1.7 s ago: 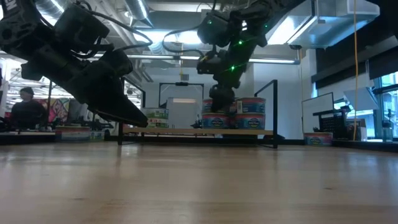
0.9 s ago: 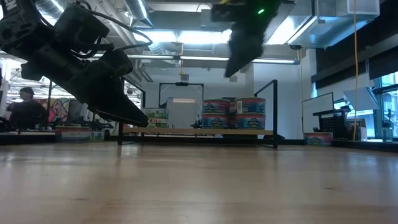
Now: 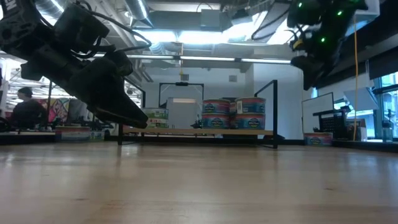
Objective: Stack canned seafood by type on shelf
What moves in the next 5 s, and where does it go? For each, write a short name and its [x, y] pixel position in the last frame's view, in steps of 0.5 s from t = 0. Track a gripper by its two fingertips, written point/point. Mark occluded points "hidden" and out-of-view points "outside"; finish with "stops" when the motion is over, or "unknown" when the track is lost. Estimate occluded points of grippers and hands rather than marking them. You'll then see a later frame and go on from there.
blue and pink seafood can: [318, 139] [318, 139] [318, 139] [318, 139] [320, 139] [326, 139] [336, 138] [345, 136] [348, 138] [350, 141] [356, 142]
robot's right gripper: [305, 89]/[311, 87] [310, 110]/[317, 107] [312, 119]/[312, 119] [314, 128]/[314, 128] [315, 134]/[316, 134] [327, 135]/[328, 134] [345, 132]/[346, 131] [367, 136]/[367, 136] [355, 120]/[355, 120] [340, 131]/[341, 131] [354, 137]/[354, 137]

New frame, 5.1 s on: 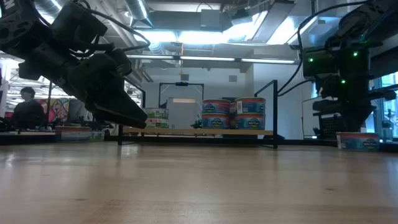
blue and pink seafood can: [358, 142] [340, 142] [306, 142] [250, 142] [221, 142] [221, 142] [221, 142] [221, 142] [221, 142] [219, 138] [219, 136]
robot's left gripper: [146, 125]/[146, 118] [146, 125]/[146, 117] [146, 124]/[147, 116] [142, 117]/[136, 106] [191, 96]/[192, 85] [217, 102]/[221, 95] [223, 115]/[225, 113] [222, 118]/[224, 116] [221, 120]/[222, 118] [216, 128]/[217, 126] [214, 130]/[217, 125]
robot's right gripper: [356, 137]/[356, 137] [361, 136]/[362, 136] [305, 130]/[305, 131] [247, 136]/[247, 137] [226, 115]/[226, 115] [259, 100]/[259, 100] [255, 107]/[254, 107] [227, 90]/[227, 92] [229, 90]/[227, 93] [240, 101]/[230, 100] [245, 133]/[230, 114]

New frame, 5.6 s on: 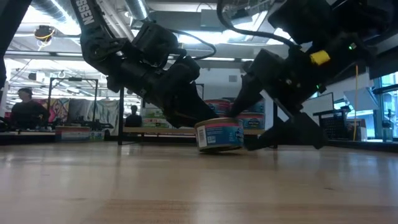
blue and pink seafood can: [219, 135] [218, 134] [218, 131] [220, 116] [201, 84] [168, 96] [172, 105] [175, 114] [179, 121] stops
robot's left gripper: [214, 131]/[217, 126] [215, 130]/[218, 124] [215, 127]/[219, 120] [180, 109]/[184, 106] [148, 107]/[149, 104] [142, 114]/[141, 114] [144, 112]/[143, 114] stops
robot's right gripper: [247, 149]/[228, 118] [231, 153]/[217, 120] [228, 146]/[222, 129] [227, 122]/[224, 109] [205, 88]/[206, 78] [169, 100]/[173, 90] [178, 118]/[181, 108] [175, 121]/[179, 108] [174, 117]/[178, 104] [183, 116]/[188, 104] [170, 113]/[176, 101]

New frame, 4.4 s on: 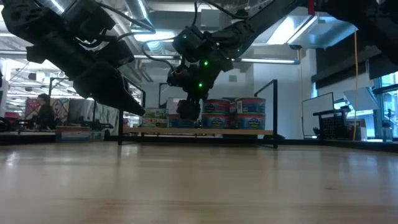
robot's left gripper: [145, 112]/[144, 113] [145, 112]/[144, 113] [145, 112]/[144, 113] [145, 112]/[144, 113] [144, 113]/[142, 115] [101, 105]/[103, 110] [76, 108]/[81, 115] [78, 119]/[79, 120] [87, 108]/[88, 108] [81, 100]/[81, 100] [73, 114]/[73, 114]
robot's right gripper: [183, 117]/[187, 104] [172, 114]/[177, 102] [179, 116]/[187, 107] [173, 97]/[180, 89] [202, 90]/[199, 87] [231, 109]/[228, 108] stops

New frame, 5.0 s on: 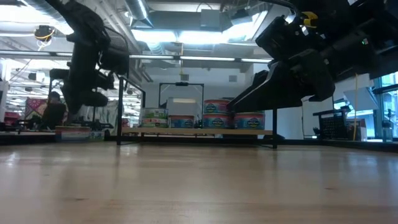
blue and pink seafood can: [73, 134] [73, 134] [73, 134] [73, 134] [73, 134] [73, 134] [73, 134] [73, 134] [83, 135] [98, 136] [129, 138]
robot's left gripper: [73, 113]/[73, 114] [76, 121]/[76, 121] [76, 116]/[76, 116] [75, 116]/[75, 116] [78, 118]/[78, 118] [73, 111]/[74, 111] [70, 115]/[70, 115] [66, 128]/[66, 128] [65, 130]/[66, 130] [86, 130]/[86, 130] [104, 128]/[104, 128]

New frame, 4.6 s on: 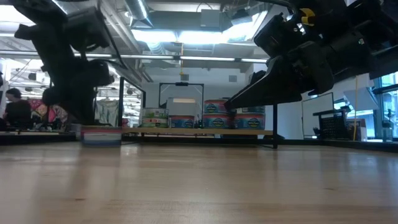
blue and pink seafood can: [101, 136] [136, 138] [171, 140] [185, 141] [187, 141] [188, 141] [187, 141] [190, 141] [188, 141] [194, 141] [198, 141]
robot's left gripper: [91, 129]/[91, 129] [112, 128]/[112, 128] [159, 131]/[159, 131] [188, 93]/[188, 92] [190, 125]/[191, 126] [189, 121]/[191, 122] [189, 120]/[190, 120] [189, 130]/[191, 129] [178, 118]/[182, 118] [188, 136]/[191, 134] [188, 140]/[192, 137]
robot's right gripper: [232, 104]/[225, 106] [233, 106]/[225, 107] [234, 106]/[226, 109] [234, 104]/[225, 107] [234, 105]/[225, 106] [234, 107]/[224, 104] [234, 107]/[223, 104] [234, 108]/[224, 105] [234, 107]/[224, 105] [222, 125]/[213, 114] [217, 142]/[209, 120]

